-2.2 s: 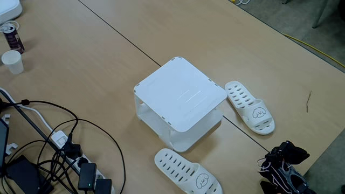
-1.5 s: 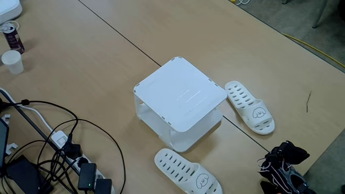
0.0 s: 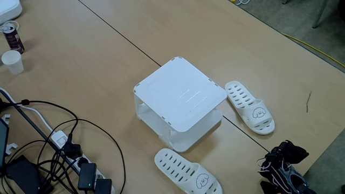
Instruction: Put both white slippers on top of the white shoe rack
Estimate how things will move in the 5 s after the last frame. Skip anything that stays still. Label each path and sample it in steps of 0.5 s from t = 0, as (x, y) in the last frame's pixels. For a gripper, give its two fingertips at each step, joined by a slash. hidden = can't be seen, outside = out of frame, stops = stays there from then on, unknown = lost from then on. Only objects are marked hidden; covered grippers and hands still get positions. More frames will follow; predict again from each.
gripper: (306, 150)/(306, 149) (298, 128)/(298, 128) (297, 116)/(297, 115) (279, 89)/(278, 89) (232, 116)/(232, 116) (216, 155)/(216, 155) (210, 173)/(210, 173) (214, 185)/(215, 186) (210, 191)/(210, 191) outside (210, 188)/(210, 188)

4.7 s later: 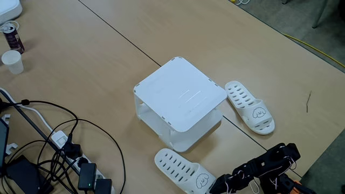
gripper: (211, 193)/(211, 193) (211, 185)/(211, 185) (211, 174)/(211, 174) (213, 173)/(213, 173) (214, 174)/(214, 174) (213, 173)/(215, 176) (212, 172)/(215, 175) (211, 172)/(215, 176) (208, 170)/(211, 174) (206, 168)/(208, 173) (203, 171)/(206, 176)

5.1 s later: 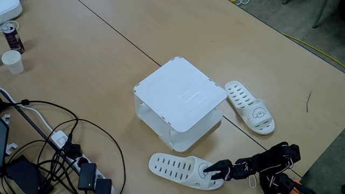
white slipper with dog print: (187, 171) (187, 171) (186, 171) (186, 173) (184, 172) (182, 161) (174, 141) (168, 116) (169, 105) (171, 98) (168, 95)
gripper: (203, 172)/(206, 176) (202, 167)/(204, 171) (202, 167)/(203, 169) (201, 168)/(201, 169) (206, 171)/(206, 171) (205, 160)/(205, 160) (195, 138)/(195, 139) (185, 117)/(185, 118) (185, 106)/(185, 106) (188, 101)/(187, 101) (183, 99)/(183, 100)

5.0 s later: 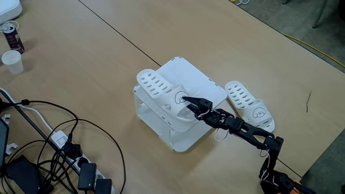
white slipper with dog print: (168, 95) (164, 100) (165, 99) (165, 99) (169, 96) (169, 101) stops
gripper: (183, 99)/(183, 100) (181, 102)/(181, 103) (182, 101)/(182, 102) (182, 101)/(182, 102) (183, 98)/(183, 100) (180, 102)/(180, 106) (180, 108)/(180, 112) (185, 109)/(185, 114) (193, 109)/(192, 113) (190, 131)/(190, 131) (181, 143)/(181, 144)

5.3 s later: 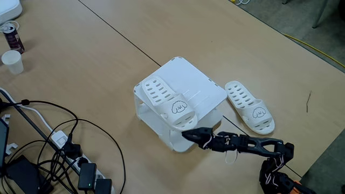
gripper: (183, 133)/(183, 133) (184, 127)/(184, 127) (185, 125)/(185, 125) (184, 127)/(184, 128) (200, 105)/(200, 105) (253, 91)/(253, 91) (267, 105)/(266, 108) (275, 115)/(274, 118) (280, 120)/(278, 124) (269, 121)/(268, 124) (263, 118)/(262, 122)

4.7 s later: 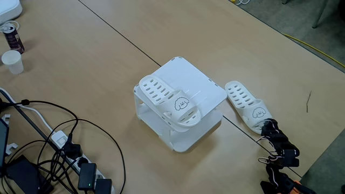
white slipper with dog print: (250, 107) (249, 107) (247, 105) (245, 104) (243, 104) (242, 106) (243, 108) (242, 108) (242, 107) (242, 105) (240, 101)
gripper: (265, 121)/(264, 124) (262, 115)/(261, 119) (257, 113)/(256, 117) (252, 108)/(251, 111) (248, 112)/(247, 115) (248, 114)/(247, 118) (249, 117)/(248, 121) (248, 120)/(247, 123) (247, 115)/(246, 119) (250, 112)/(249, 115) (249, 105)/(248, 106)

